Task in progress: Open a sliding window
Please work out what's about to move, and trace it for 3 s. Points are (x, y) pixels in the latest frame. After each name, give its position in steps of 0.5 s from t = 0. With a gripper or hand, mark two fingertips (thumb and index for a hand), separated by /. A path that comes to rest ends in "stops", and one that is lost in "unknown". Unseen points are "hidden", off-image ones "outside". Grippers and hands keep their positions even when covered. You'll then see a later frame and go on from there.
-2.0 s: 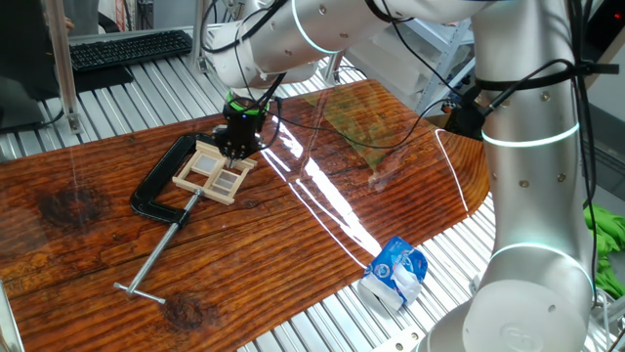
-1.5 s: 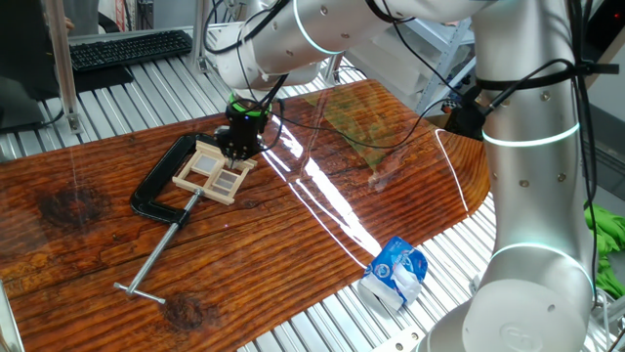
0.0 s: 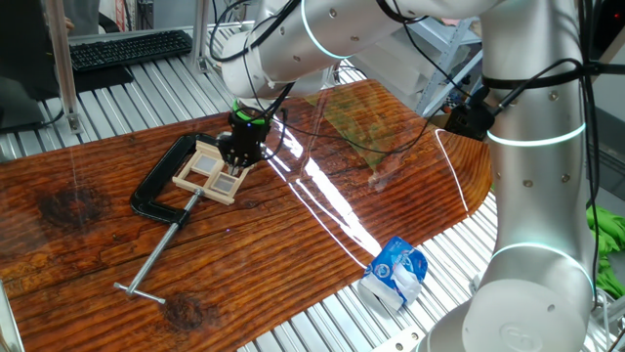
human hand: outside outside outside outside outside (131, 13)/(145, 7) (146, 22)/(163, 19)
gripper: (232, 173)/(232, 173) (230, 175)/(230, 175) (230, 176)/(230, 176) (230, 176)/(230, 176) (229, 168)/(229, 168) (230, 158)/(230, 158) (232, 149)/(232, 149)

